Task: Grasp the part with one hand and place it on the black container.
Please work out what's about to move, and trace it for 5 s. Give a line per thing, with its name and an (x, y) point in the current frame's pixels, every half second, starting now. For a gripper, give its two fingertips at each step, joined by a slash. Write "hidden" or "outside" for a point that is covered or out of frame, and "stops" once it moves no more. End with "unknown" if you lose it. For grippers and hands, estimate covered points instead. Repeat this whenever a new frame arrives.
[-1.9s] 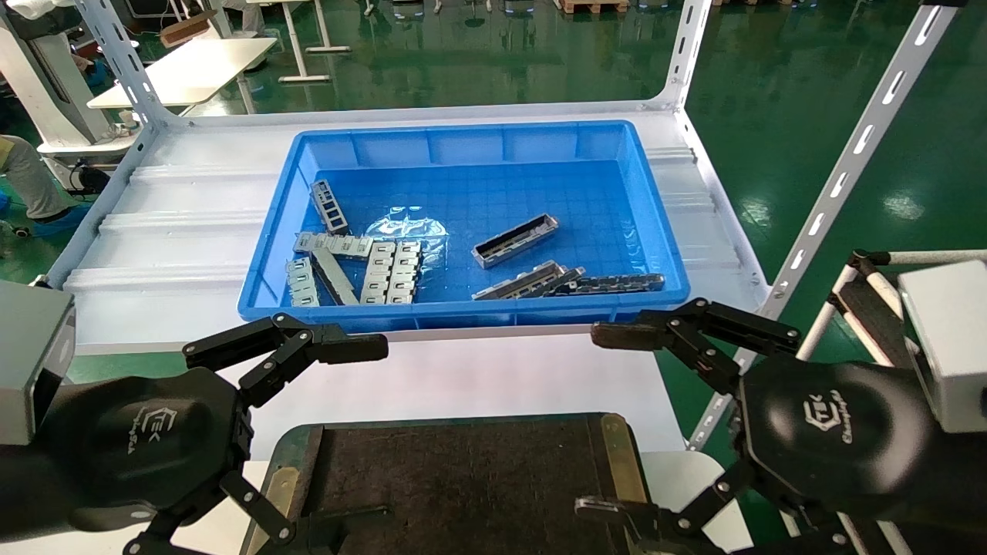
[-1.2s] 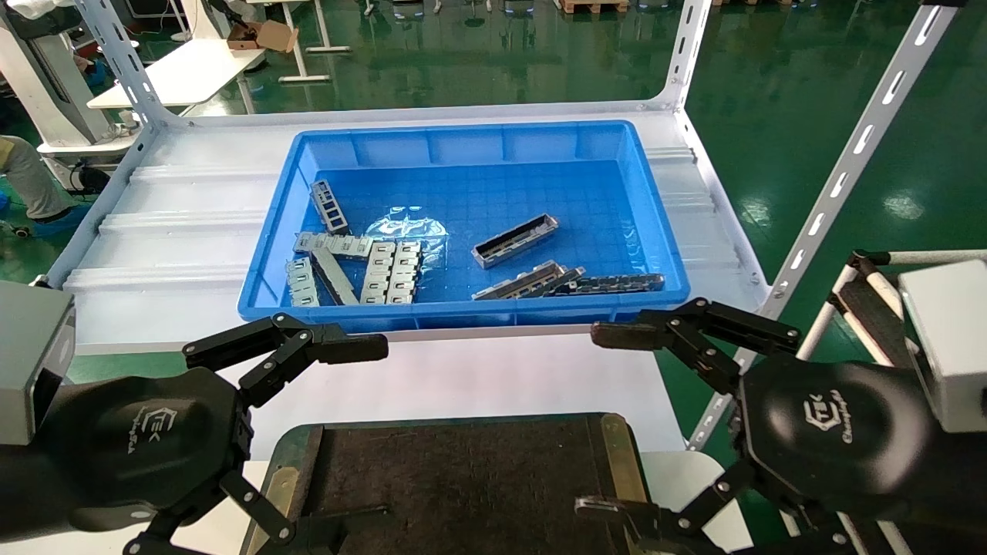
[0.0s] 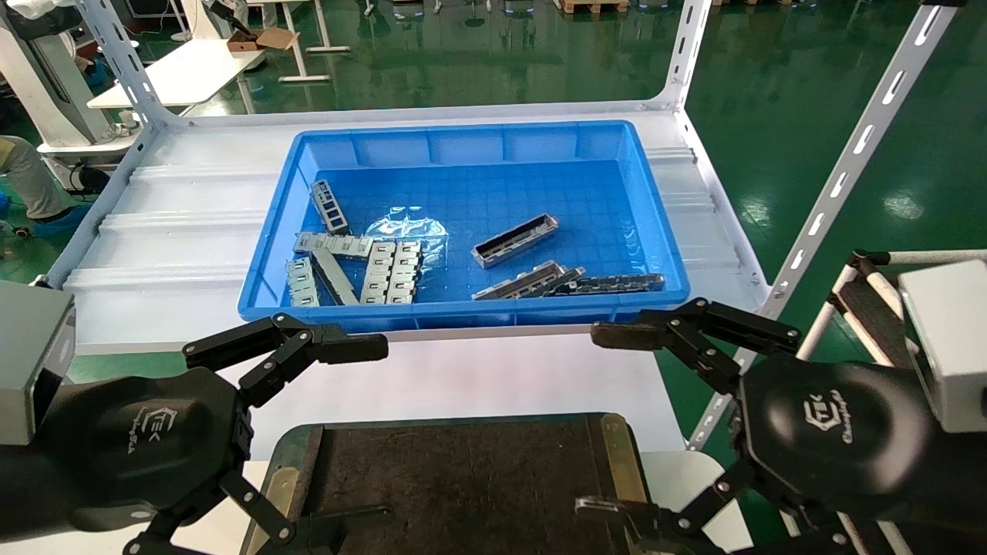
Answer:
slotted metal part: (515, 240) (515, 240) (515, 240) (515, 240) (515, 240) (515, 240) (515, 240) (515, 240) (515, 239) (515, 233) (514, 220)
robot's left gripper: (367, 505)/(366, 366) (375, 477)/(370, 346) (419, 382)/(401, 281) (484, 284)/(454, 214) (509, 242)/(473, 192) (498, 240)/(458, 201) (497, 251)/(457, 214) (502, 265)/(462, 228) (495, 266)/(459, 235) (488, 257)/(465, 239) (483, 244)/(472, 236)
robot's right gripper: (592, 509)/(592, 333) (592, 509)/(592, 333) (592, 509)/(592, 333) (592, 509)/(592, 333) (592, 509)/(592, 333) (592, 509)/(592, 333) (592, 509)/(592, 333) (592, 508)/(592, 333) (581, 492)/(583, 342) (564, 454)/(567, 368) (558, 421)/(559, 397)

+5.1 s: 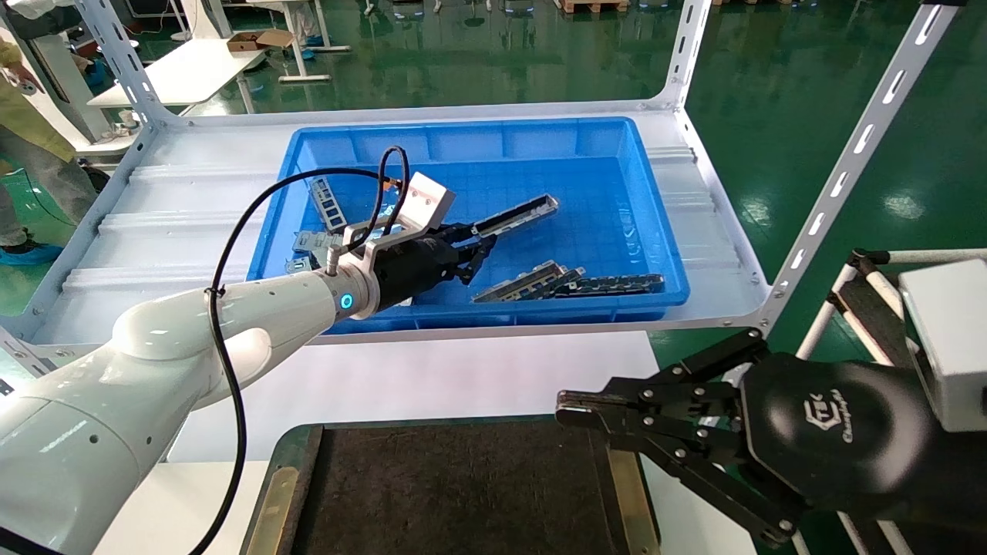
slotted metal part: (514, 217) (517, 193) (554, 234) (597, 335) (576, 500) (549, 516) (519, 494) (508, 488) (510, 491) stops
robot's left gripper: (482, 240)/(471, 232) (479, 216)/(469, 209) (532, 232)/(523, 222) (528, 359)/(522, 345) (507, 525)/(501, 508) (505, 551)/(496, 540) (485, 527)/(473, 522) (486, 522)/(474, 518) (488, 524)/(475, 522) (488, 530)/(474, 527) (497, 526)/(469, 517)

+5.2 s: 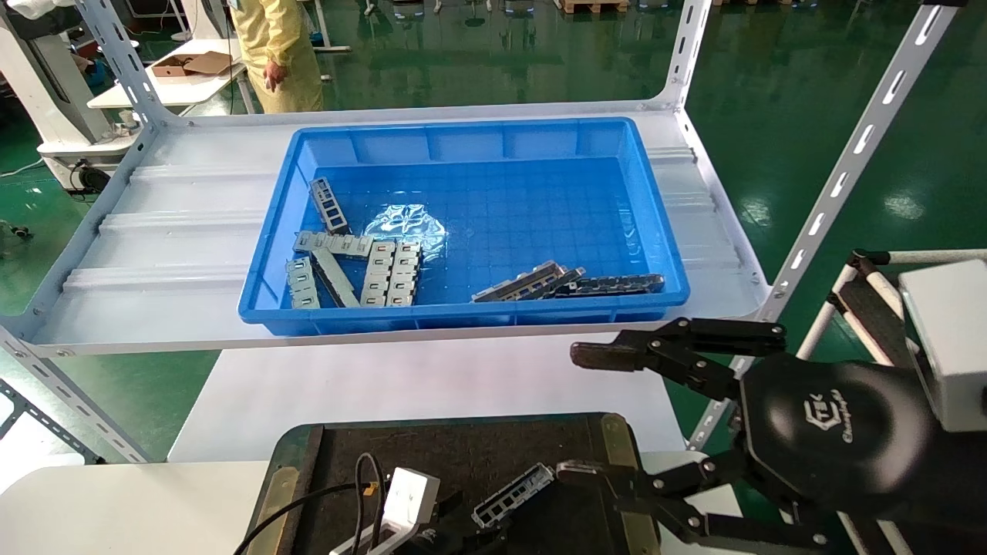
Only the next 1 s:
robot's left gripper: (500, 523)/(465, 506) (501, 524)/(458, 483) (493, 527)/(455, 466)
robot's right gripper: (563, 452)/(566, 371) (579, 489)/(581, 344) (591, 508)/(591, 334)

